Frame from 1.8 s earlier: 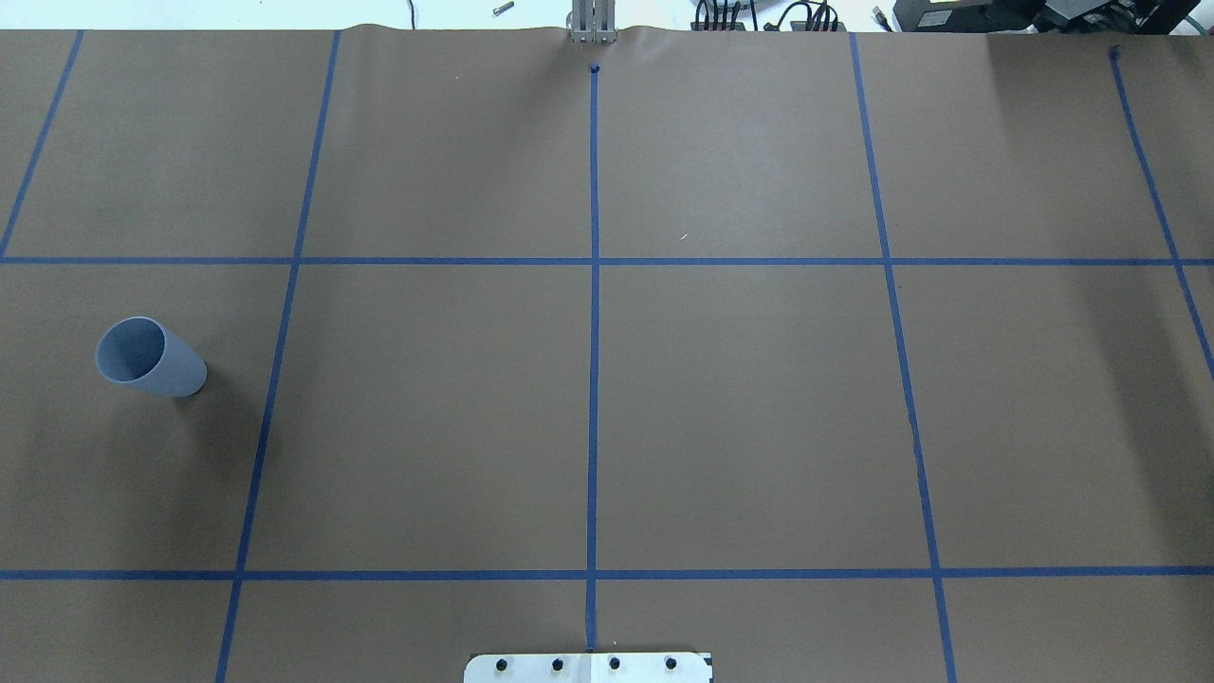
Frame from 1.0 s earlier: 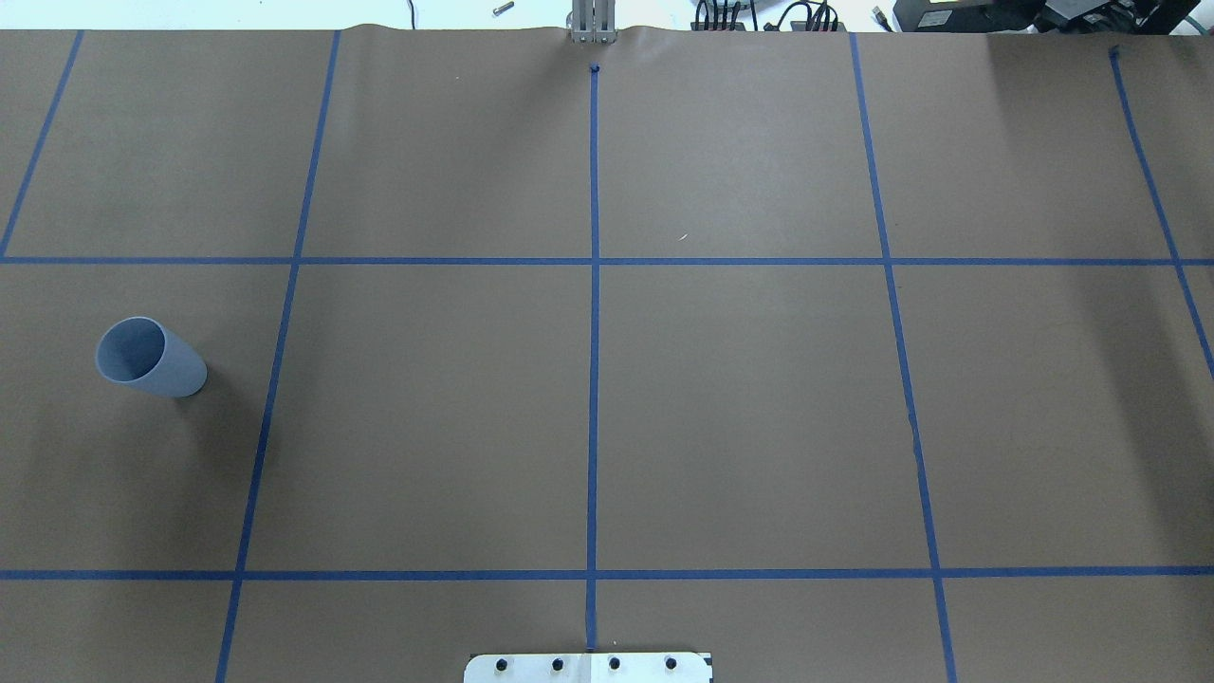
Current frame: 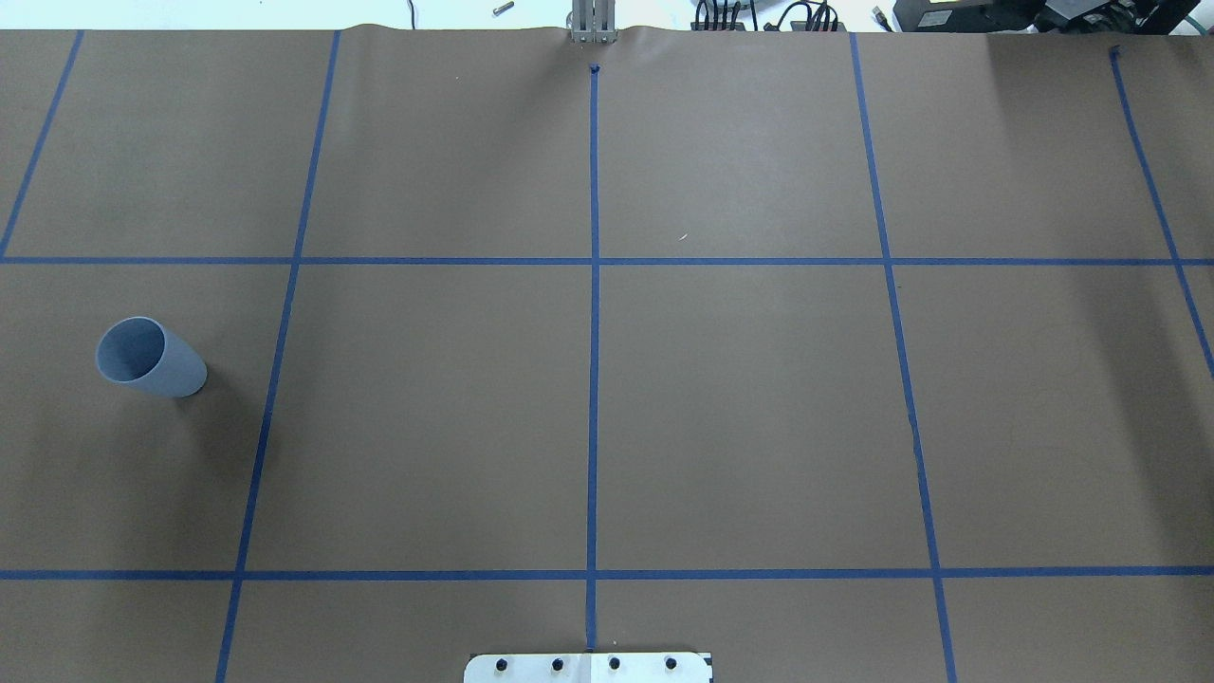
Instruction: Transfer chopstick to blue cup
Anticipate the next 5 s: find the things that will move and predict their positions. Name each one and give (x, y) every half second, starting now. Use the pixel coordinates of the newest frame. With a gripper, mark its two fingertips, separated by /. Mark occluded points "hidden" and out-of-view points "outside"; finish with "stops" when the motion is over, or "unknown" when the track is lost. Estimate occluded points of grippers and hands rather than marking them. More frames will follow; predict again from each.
blue cup: (152, 357) (152, 357) (152, 357) (152, 357) (152, 357) (152, 357) (152, 357) (157, 343) (241, 260) (439, 232) (567, 214)
robot's left gripper: outside outside outside outside/(58, 264) (46, 315)/(115, 309) (71, 339)/(139, 335) (93, 348)/(143, 345) (124, 348)/(127, 348) (183, 264)/(186, 263) (415, 246)/(419, 244) (533, 222)/(536, 221)

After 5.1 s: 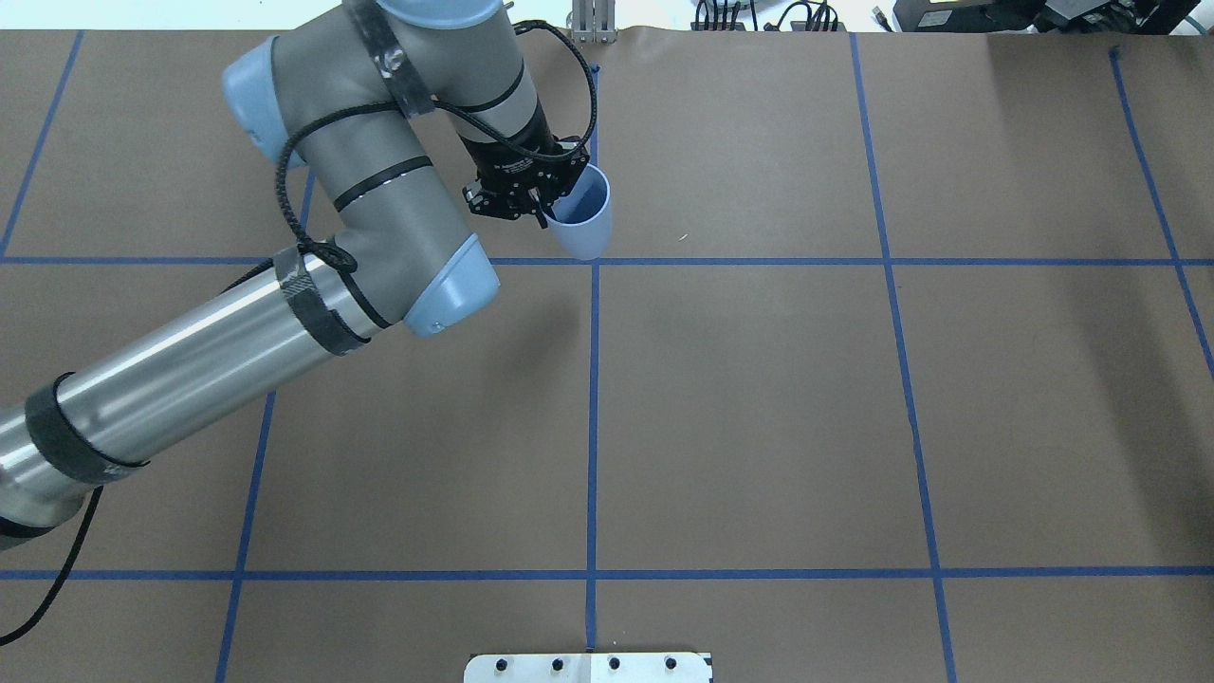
blue cup: (580, 211) (591, 223) (594, 235) (584, 245) stops
robot's left gripper: (544, 220)/(547, 219) (569, 226)/(572, 225) (566, 244)/(569, 243) (540, 258)/(561, 251) (453, 238)/(528, 213) (379, 228)/(458, 203) (368, 224)/(447, 199) (364, 216)/(444, 190) stops

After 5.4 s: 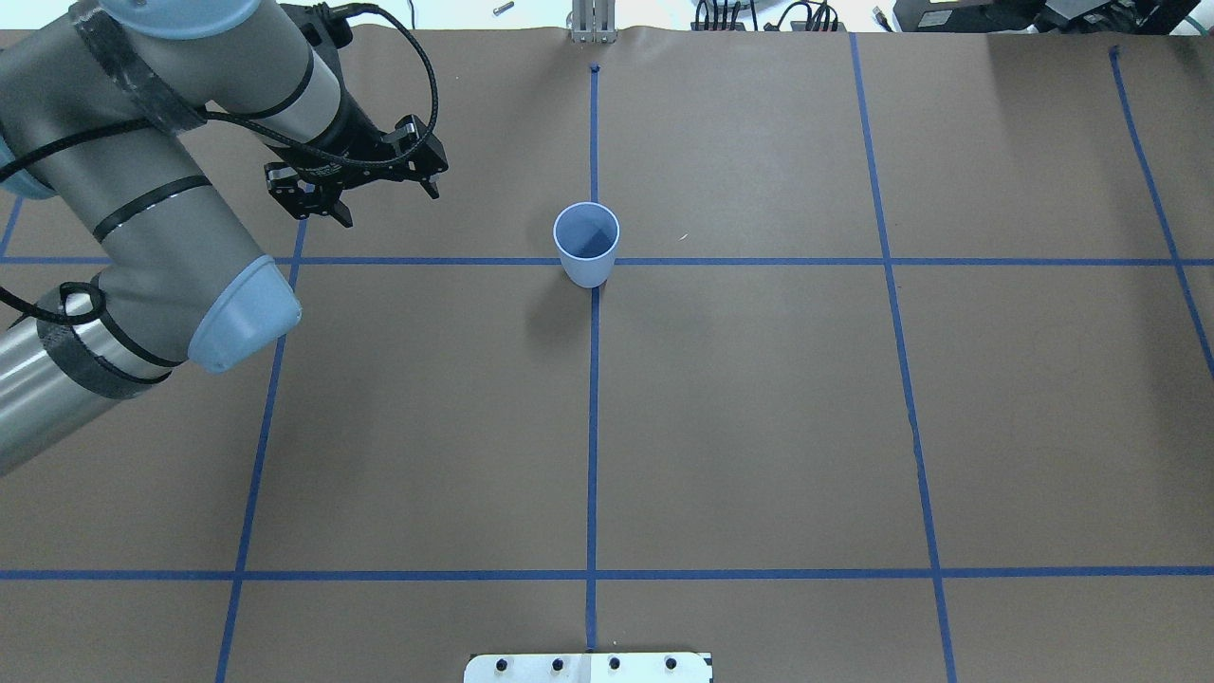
robot's left gripper: (353, 217)/(432, 192) (351, 217)/(430, 192) (351, 217)/(431, 191) (352, 217)/(431, 192) (351, 218)/(431, 192) (351, 218)/(430, 192) (351, 218)/(430, 192) (351, 218)/(430, 193) (347, 210)/(426, 185) (272, 159)/(354, 143) (121, 111)/(206, 119)

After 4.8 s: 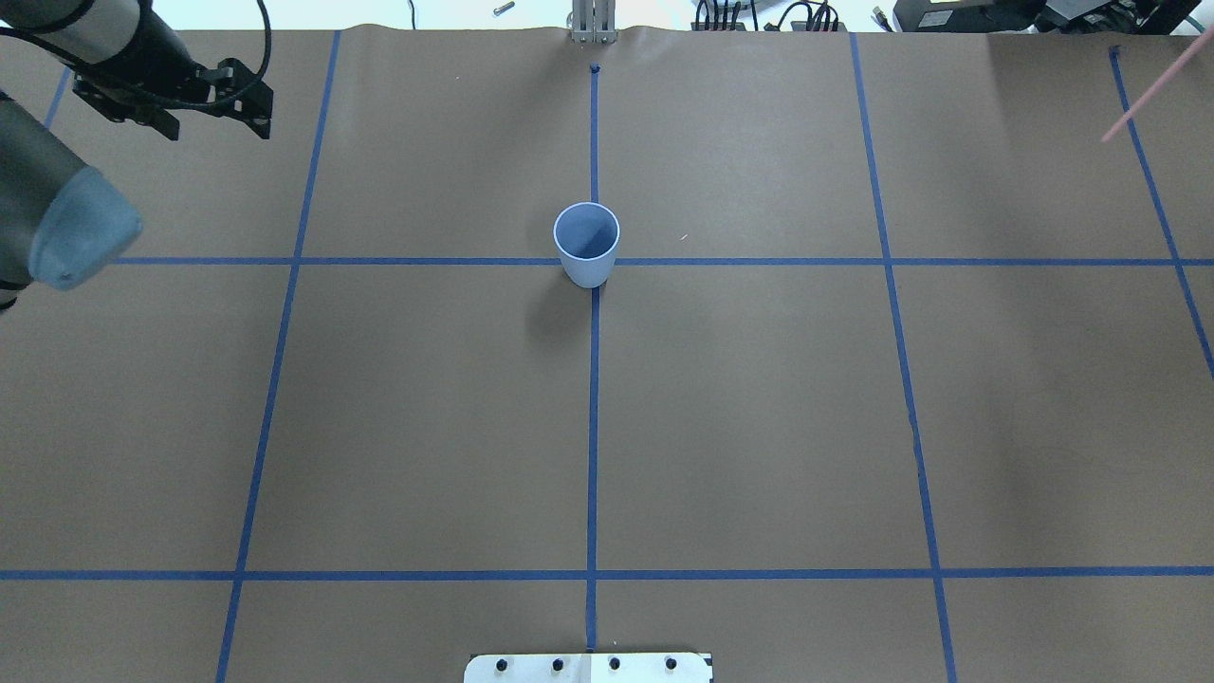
pink chopstick: (1167, 76) (941, 71) (823, 100) (719, 129) (620, 159) (611, 195) stops
robot's left gripper: (181, 130)/(265, 129) (80, 106)/(163, 113) (67, 109)/(150, 115) (66, 114)/(148, 120) (65, 115)/(147, 121) (64, 118)/(146, 123) (56, 113)/(138, 118) outside/(50, 126) outside outside outside
robot's right gripper: outside outside (773, 26)/(781, 29) (645, 52)/(654, 54) (628, 97)/(636, 99) (603, 110)/(634, 115) (625, 82)/(711, 103) (982, 55)/(1073, 72) outside outside outside

